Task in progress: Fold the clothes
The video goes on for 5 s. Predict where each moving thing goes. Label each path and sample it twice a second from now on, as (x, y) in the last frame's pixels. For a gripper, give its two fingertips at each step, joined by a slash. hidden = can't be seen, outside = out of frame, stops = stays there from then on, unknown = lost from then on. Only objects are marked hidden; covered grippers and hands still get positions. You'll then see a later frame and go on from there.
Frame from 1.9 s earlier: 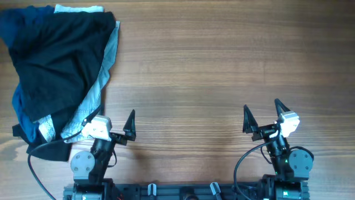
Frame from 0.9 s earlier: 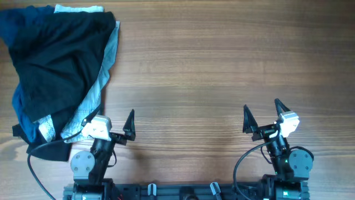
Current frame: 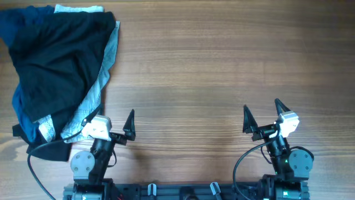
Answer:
black shorts: (59, 62) (59, 62) (59, 62) (59, 62) (59, 62) (60, 61) (64, 57) (73, 53) (102, 45) (130, 37) (147, 33)
robot's left gripper: (103, 104)/(132, 111) (103, 104)/(132, 111) (103, 104)/(132, 110) (96, 89)/(126, 90) (90, 66)/(118, 60) (12, 106)/(33, 85) (40, 100)/(40, 99) outside outside outside outside
robot's right gripper: (247, 106)/(275, 100) (247, 106)/(275, 100) (247, 105)/(276, 98) (248, 73)/(276, 61) (227, 39)/(237, 31) (183, 61)/(196, 49) (184, 63)/(200, 53) (188, 59)/(202, 60) (190, 38)/(204, 39) (197, 49)/(212, 54) (208, 37)/(217, 43)

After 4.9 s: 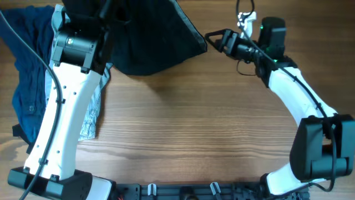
black shorts: (148, 33) (147, 33) (147, 34) (162, 36) (186, 55) (198, 90) (209, 93) (197, 75) (196, 74) (195, 74) (191, 66)
robot's left gripper: outside outside outside outside (114, 2)/(114, 2) (139, 53)/(139, 53) (148, 29)/(148, 29) (142, 17)/(167, 14) (130, 37)/(157, 35) (95, 24)/(125, 15) (95, 24)/(125, 16)
robot's right gripper: (205, 37)/(215, 42) (199, 43)/(208, 48) (200, 35)/(206, 41) (208, 53)/(208, 53) (300, 17)/(301, 17) (312, 80)/(312, 80) (285, 28)/(286, 28) (226, 12)/(247, 15) (198, 12)/(221, 2) (182, 49)/(192, 42) (177, 5)/outside

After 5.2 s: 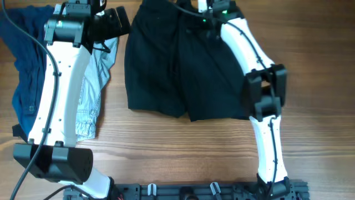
black shorts: (187, 61) (187, 61) (187, 62) (186, 63) (187, 64) (193, 70) (205, 77) (213, 80) (210, 76) (210, 72) (209, 72)
robot's left gripper: (95, 30)/(126, 21) (115, 88)/(141, 83) (135, 96)/(135, 96) (107, 97)/(123, 90) (146, 82)/(167, 82) (164, 79)/(181, 81) (168, 77)/(187, 80) (115, 53)/(138, 51) (134, 41)/(134, 41) (121, 32)/(145, 32) (149, 105)/(165, 105)
robot's right gripper: (186, 21)/(208, 17) (220, 46)/(246, 47) (218, 47)/(243, 46) (228, 43)/(255, 44) (221, 17)/(240, 17) (233, 23)/(233, 23) (293, 73)/(293, 74) (269, 44)/(290, 58) (269, 42)/(290, 55) (273, 29)/(292, 43) (273, 30)/(293, 44)

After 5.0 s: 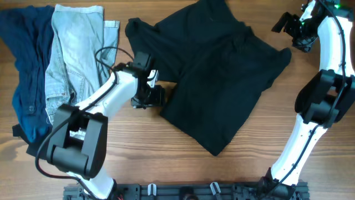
black shorts: (209, 72) (209, 72) (207, 72) (205, 71) (190, 67) (185, 65) (185, 65) (185, 65) (182, 64) (186, 64) (195, 64)
robot's left gripper: (149, 105)/(165, 105) (168, 111)/(175, 113) (152, 104)/(160, 105) (168, 108)/(180, 113) (121, 86)/(130, 86) (132, 99)/(158, 91) (151, 124)/(167, 119) (157, 124)/(157, 123) (143, 115)/(144, 115) (137, 103)/(137, 102) (129, 87)/(129, 87)
robot's right gripper: (273, 30)/(293, 44) (273, 30)/(293, 44) (273, 30)/(293, 44) (273, 30)/(292, 44) (273, 31)/(292, 44) (288, 42)/(309, 57) (269, 48)/(289, 60) (269, 48)/(290, 59) (244, 83)/(262, 90) (257, 87)/(257, 87) (269, 91)/(269, 91)

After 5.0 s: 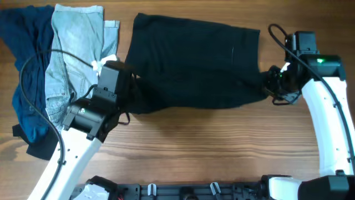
black shorts: (195, 64) (197, 55) (199, 52) (200, 45) (200, 43) (199, 43) (200, 43) (200, 48) (195, 64) (194, 68) (193, 68)
robot's left gripper: (129, 87)/(129, 87) (136, 24)/(136, 24) (140, 17)/(140, 17) (133, 7)/(149, 4) (128, 37)/(152, 37) (135, 32)/(154, 35) (153, 39)/(153, 39) (151, 54)/(151, 54) (144, 91)/(144, 91) (141, 58)/(155, 59) (132, 62)/(140, 62)
robot's right gripper: (269, 91)/(269, 91) (264, 53)/(265, 53) (257, 37)/(258, 37) (259, 13)/(270, 19) (250, 33)/(273, 40) (244, 39)/(264, 44) (241, 44)/(241, 44) (243, 58)/(245, 58) (240, 84)/(240, 84) (245, 53)/(263, 59) (244, 59)/(257, 63)

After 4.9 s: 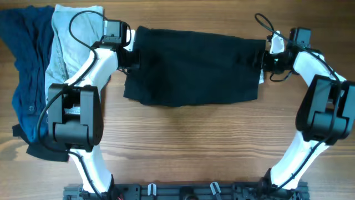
black shorts: (194, 68) (189, 69) (208, 70) (177, 70) (191, 71) (205, 71) (202, 71) (188, 71) (188, 71) (187, 71) (259, 71)
robot's left gripper: (129, 61)/(139, 61) (136, 63)/(137, 63) (140, 62)/(145, 63) (147, 63)/(149, 64) (135, 53)/(141, 53) (152, 65)/(154, 66) (158, 71)/(158, 71) (164, 69)/(164, 69) (119, 70)/(126, 66) (109, 66)/(117, 61) (108, 66)/(114, 62)
robot's right gripper: (246, 62)/(261, 65) (240, 66)/(241, 67) (263, 62)/(263, 62) (221, 42)/(221, 42) (267, 52)/(267, 52) (262, 54)/(262, 54) (251, 52)/(252, 52) (180, 48)/(192, 52) (212, 45)/(235, 54) (209, 64)/(221, 69) (254, 51)/(255, 51)

